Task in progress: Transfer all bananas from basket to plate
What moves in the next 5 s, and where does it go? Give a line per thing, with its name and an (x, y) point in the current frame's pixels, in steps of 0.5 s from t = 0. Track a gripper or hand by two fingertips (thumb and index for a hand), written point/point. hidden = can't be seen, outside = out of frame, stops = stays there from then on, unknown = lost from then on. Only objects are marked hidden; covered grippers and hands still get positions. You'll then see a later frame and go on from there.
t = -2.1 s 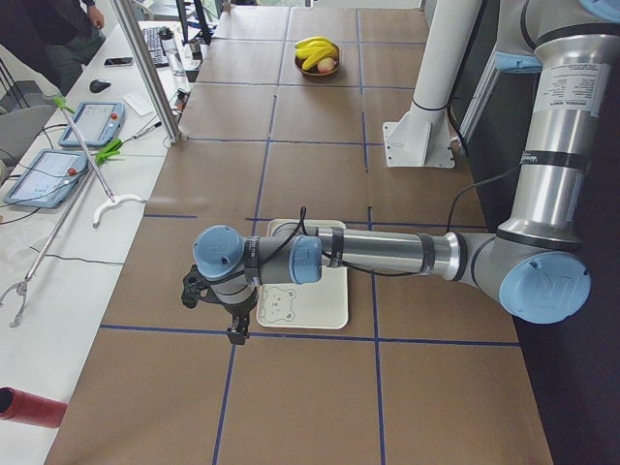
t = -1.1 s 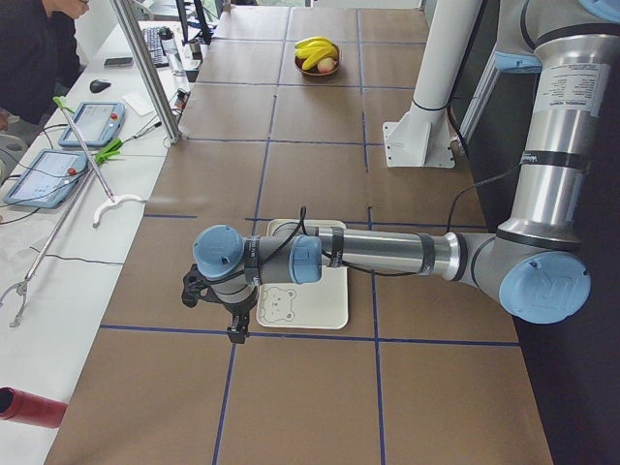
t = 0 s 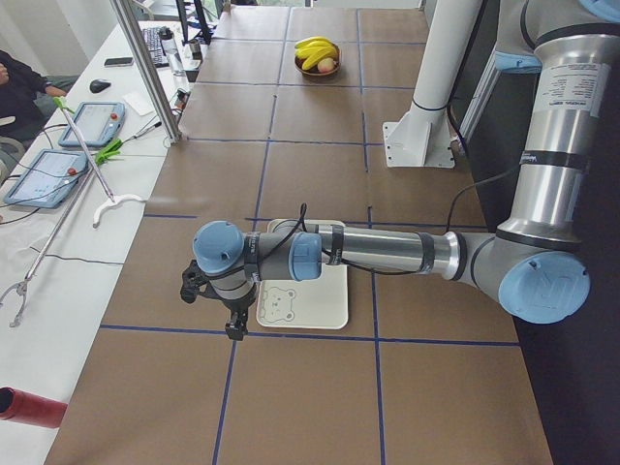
yellow banana: (318, 56) (318, 56) (318, 56) (318, 56) (318, 56) (318, 56) (318, 56) (318, 56) (317, 54) (315, 46) (310, 44)
hand on the right: (61, 95)/(67, 94) (66, 71)/(71, 71) (75, 54)/(81, 55) (99, 55)/(105, 55) (122, 55)/(130, 55) (119, 56)/(126, 57) (116, 57)/(122, 58) (115, 57)/(120, 59) (118, 57)/(123, 58) (123, 55)/(130, 55) (127, 54)/(135, 53)
robot's left gripper: (245, 332)/(254, 296) (244, 329)/(253, 293) (247, 329)/(256, 293) (253, 328)/(262, 292) (254, 326)/(263, 290) (254, 325)/(263, 289) (253, 324)/(262, 288) (253, 323)/(262, 288) (252, 323)/(261, 288) (252, 323)/(261, 288) (244, 295)/(254, 262)
robot's right gripper: outside outside (302, 9)/(297, 3) (313, 27)/(305, 19) (326, 43)/(317, 34) (332, 51)/(322, 42) (332, 54)/(323, 46) (331, 54)/(323, 47) (330, 54)/(324, 49) (328, 46)/(324, 43) (318, 38)/(316, 36)

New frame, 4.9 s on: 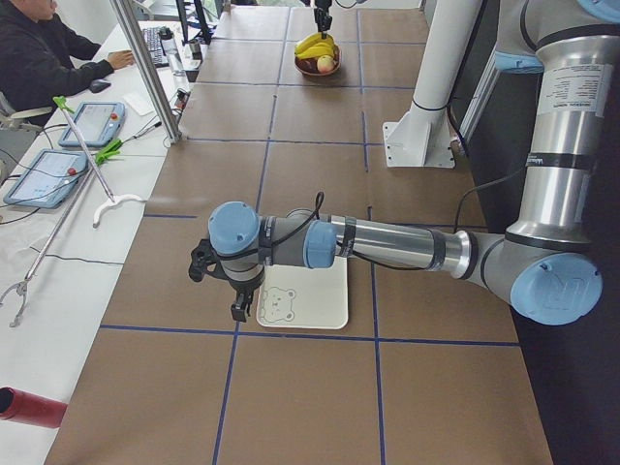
yellow banana: (313, 41) (304, 51) (300, 62) (306, 72) (312, 82) (315, 87) (313, 88) (312, 89) (300, 113) (285, 157) (290, 213)
robot's left gripper: (247, 311)/(257, 276) (244, 247)/(250, 217) (257, 173)/(255, 146) (278, 119)/(271, 93) (293, 99)/(286, 73) (299, 95)/(293, 71) (304, 94)/(298, 75) (298, 90)/(296, 82) (286, 100)/(284, 92) (271, 160)/(269, 152) (277, 242)/(276, 233)
robot's right gripper: (323, 38)/(320, 36) (307, 45)/(306, 44) (309, 62)/(309, 64) (317, 77)/(317, 80) (322, 83)/(321, 85) (323, 83)/(323, 85) (323, 82)/(323, 85) (323, 81)/(323, 85) (325, 72)/(324, 80) (318, 67)/(318, 73) (303, 54)/(305, 57)

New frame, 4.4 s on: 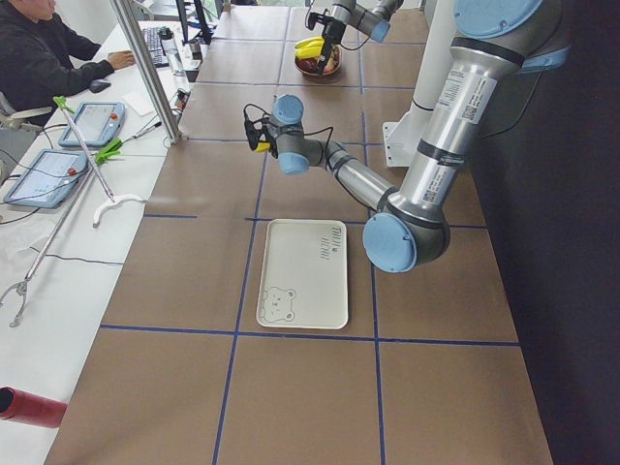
yellow banana: (284, 149) (289, 205) (294, 261) (295, 281) (295, 286) (295, 292) stops
robot's left gripper: (272, 149)/(270, 141) (276, 232)/(275, 223) (282, 276)/(281, 268) (282, 292)/(281, 280) (280, 290)/(280, 264) (277, 264)/(278, 237) (273, 252)/(274, 226) stops
robot's right gripper: (320, 68)/(320, 75) (304, 55)/(306, 58) (300, 52)/(302, 54) (299, 53)/(302, 54) (298, 46)/(299, 44) (310, 34)/(308, 29) (322, 31)/(319, 24) (322, 34)/(319, 29) (321, 40)/(318, 36) stops

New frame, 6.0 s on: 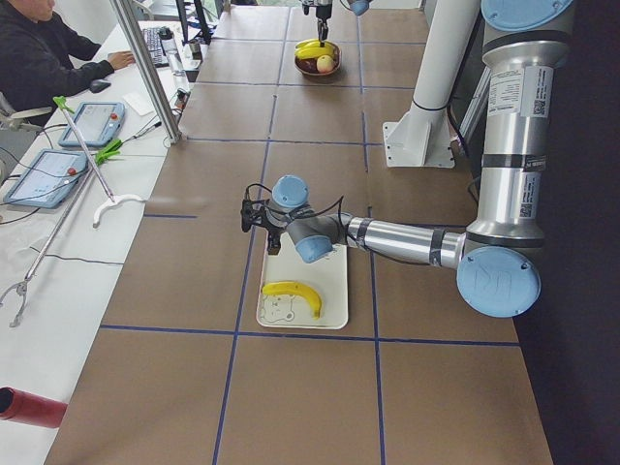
yellow banana: (315, 45) (315, 45) (314, 45) (313, 43) (310, 34) (304, 34) (293, 46) (299, 62) (311, 79) (318, 89) (317, 89)
robot's left gripper: (271, 249)/(271, 223) (271, 249)/(271, 223) (270, 249)/(271, 222) (270, 249)/(271, 222) (270, 247)/(271, 221) (269, 243)/(269, 217) (264, 201)/(260, 175) (273, 146)/(266, 122) (290, 113)/(282, 89) (301, 104)/(295, 80) (309, 98)/(303, 74)
robot's right gripper: (323, 46)/(321, 43) (323, 47)/(321, 43) (322, 46)/(321, 44) (321, 42)/(320, 39) (319, 30)/(317, 28) (308, 27)/(307, 26) (296, 39)/(296, 39) (308, 69)/(308, 71) (323, 85)/(323, 87) stops

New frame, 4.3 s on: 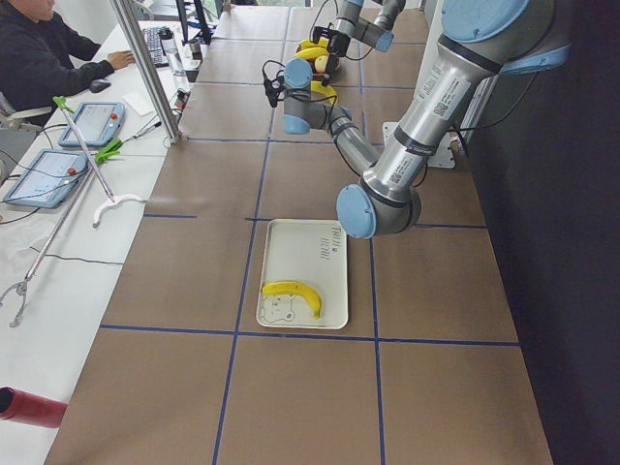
yellow banana: (319, 89) (318, 89) (317, 89) (301, 110) (286, 131) (274, 157) (287, 216) (299, 267) (304, 275) stops
robot's left gripper: (298, 107)/(291, 84) (306, 100)/(300, 76) (311, 96)/(306, 75) (307, 92)/(305, 83) (291, 106)/(289, 97) (269, 167)/(267, 158) (278, 250)/(278, 241) (292, 271)/(292, 262) (296, 269)/(298, 248) (285, 239)/(287, 214) (274, 210)/(276, 185)
robot's right gripper: (325, 86)/(325, 88) (325, 86)/(325, 88) (325, 85)/(325, 88) (324, 84)/(324, 87) (324, 76)/(323, 83) (311, 64)/(313, 69) (305, 48)/(305, 48) (307, 43)/(306, 41) (306, 42)/(306, 40) (314, 39)/(312, 34) (323, 35)/(321, 30)

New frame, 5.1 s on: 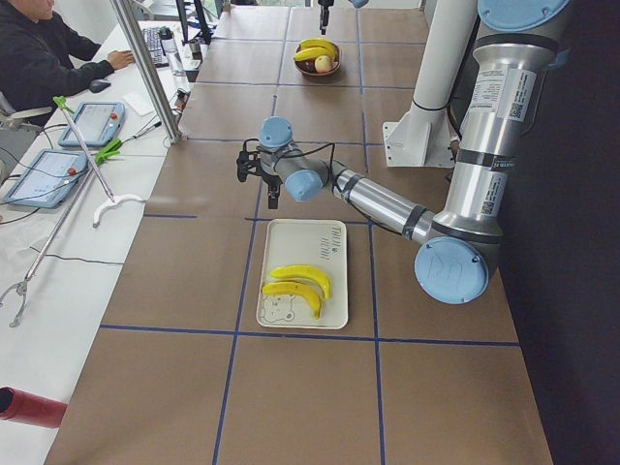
yellow banana: (319, 46) (319, 46) (319, 46) (319, 46) (319, 46) (319, 44) (319, 32) (315, 32) (303, 49) (293, 65) (298, 77)
robot's left gripper: (274, 206)/(275, 181) (273, 202)/(274, 177) (273, 201)/(275, 176) (273, 200)/(275, 176) (273, 200)/(275, 176) (273, 200)/(275, 175) (273, 200)/(275, 175) (273, 199)/(275, 174) (274, 179)/(274, 155) (278, 138)/(274, 113) (290, 107)/(286, 83)
robot's right gripper: (324, 34)/(322, 30) (323, 36)/(323, 32) (325, 40)/(324, 35) (325, 44)/(325, 39) (324, 46)/(324, 42) (323, 46)/(323, 44) (322, 37)/(321, 35) (322, 20)/(321, 20) (300, 33)/(299, 33) (299, 70)/(299, 70) (309, 90)/(309, 90)

